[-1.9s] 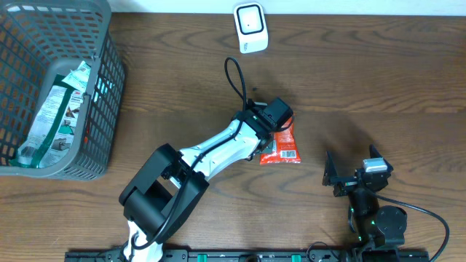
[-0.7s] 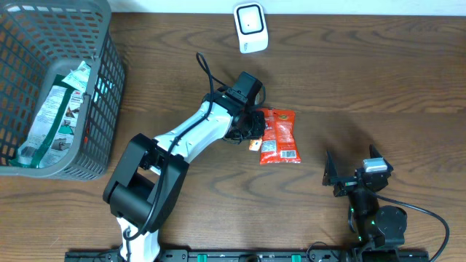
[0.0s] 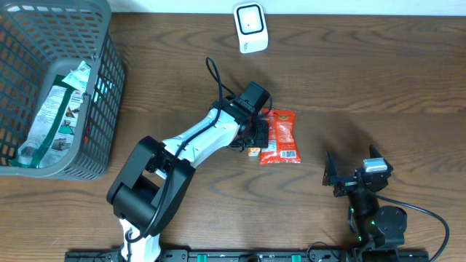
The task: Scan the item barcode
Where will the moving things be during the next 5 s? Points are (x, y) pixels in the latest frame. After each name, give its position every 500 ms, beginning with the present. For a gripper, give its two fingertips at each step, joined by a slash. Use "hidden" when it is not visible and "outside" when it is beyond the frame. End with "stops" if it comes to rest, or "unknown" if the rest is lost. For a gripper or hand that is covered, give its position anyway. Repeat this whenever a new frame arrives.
green and white 3M package: (52, 124) (52, 124) (52, 124) (52, 124) (52, 124) (52, 124) (52, 124) (52, 124) (50, 124) (50, 124) (37, 111)
robot's left gripper: (250, 142)/(268, 142) (248, 134)/(267, 135) (202, 68)/(228, 67) (35, 81)/(56, 58) (37, 108)/(59, 92) (53, 121)/(80, 109) (66, 124)/(92, 114) (64, 123)/(91, 113) (69, 121)/(83, 114) (72, 119)/(74, 118) (20, 92)/(22, 91)

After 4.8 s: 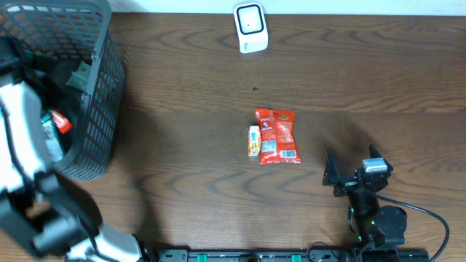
green and white 3M package: (40, 114) (30, 106) (45, 102) (124, 112) (183, 133) (201, 144) (197, 146) (196, 146) (198, 146) (205, 145) (212, 144)
thin red stick sachet: (52, 114) (42, 107) (58, 109) (140, 131) (196, 135) (222, 138) (228, 143) (230, 144) (230, 144) (234, 143) (239, 142)
robot's left gripper: (45, 103)/(46, 102) outside (40, 94)/(42, 93) (145, 118)/(147, 117) (205, 128)/(206, 127) (211, 137)/(227, 133) (193, 120)/(195, 119) (167, 144)/(168, 144) (167, 156)/(171, 155) (182, 157)/(186, 156) (189, 156)/(192, 155)

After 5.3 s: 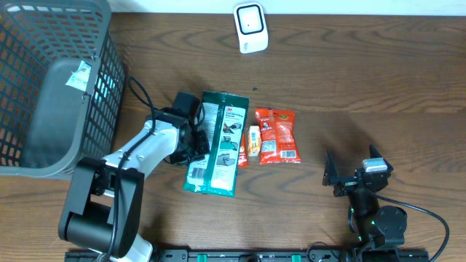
mint green soft packet: (86, 80) (86, 80) (86, 80) (86, 80) (86, 80) (86, 80) (86, 80) (88, 82) (88, 82) (68, 96) (22, 71)
robot's left gripper: (199, 157)/(202, 156) (199, 143)/(203, 142) (190, 142)/(214, 136) (127, 36)/(159, 26) (10, 50)/(36, 21) (44, 70)/(64, 46) (67, 87)/(84, 66) (78, 95)/(95, 76) (83, 91)/(88, 85) (61, 98)/(62, 96) (14, 70)/(15, 68)

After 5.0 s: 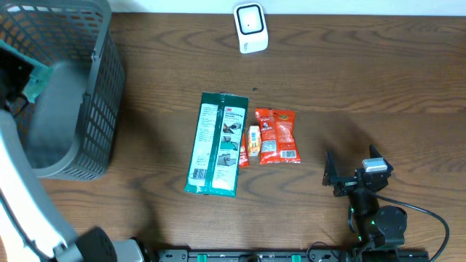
mint green soft packet: (22, 71) (61, 84) (136, 108) (187, 127) (201, 132) (210, 137) (211, 146) (207, 149) stops
robot's left gripper: (14, 70)/(15, 68) (60, 92)/(61, 90) (137, 109)/(139, 108) (183, 129)/(185, 128) (195, 133)/(197, 133) (207, 136)/(208, 136) (205, 146)/(210, 146) (201, 146)/(213, 145) (205, 131)/(206, 131) (205, 143)/(206, 143) (205, 123)/(206, 123)

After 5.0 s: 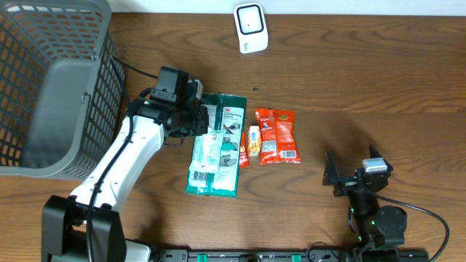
robot's left gripper: (205, 123)/(206, 123) (205, 132)/(206, 132) (204, 121)/(206, 121) (207, 161)/(208, 160) (207, 161)/(208, 161) (185, 152)/(198, 151) (142, 151)/(169, 141) stops
robot's right gripper: (329, 151)/(368, 147) (329, 151)/(368, 147) (329, 151)/(368, 147) (329, 151)/(368, 147) (329, 151)/(368, 147) (329, 151)/(368, 147) (329, 151)/(368, 147) (329, 151)/(368, 146) (324, 153)/(363, 146) (341, 145)/(384, 141) (345, 110)/(389, 111)

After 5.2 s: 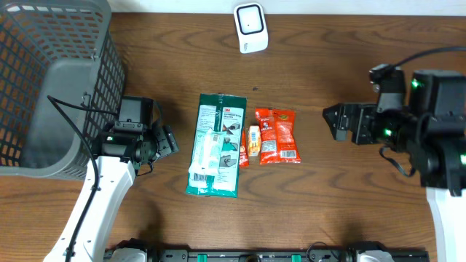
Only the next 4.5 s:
robot's right gripper: (327, 111)/(363, 110) (318, 121)/(333, 123) (282, 133)/(302, 132) (272, 133)/(290, 132) (272, 135)/(287, 135) (267, 129)/(285, 129) (252, 131)/(270, 130) (245, 132)/(263, 129) (246, 137)/(263, 135) (251, 140)/(259, 139)

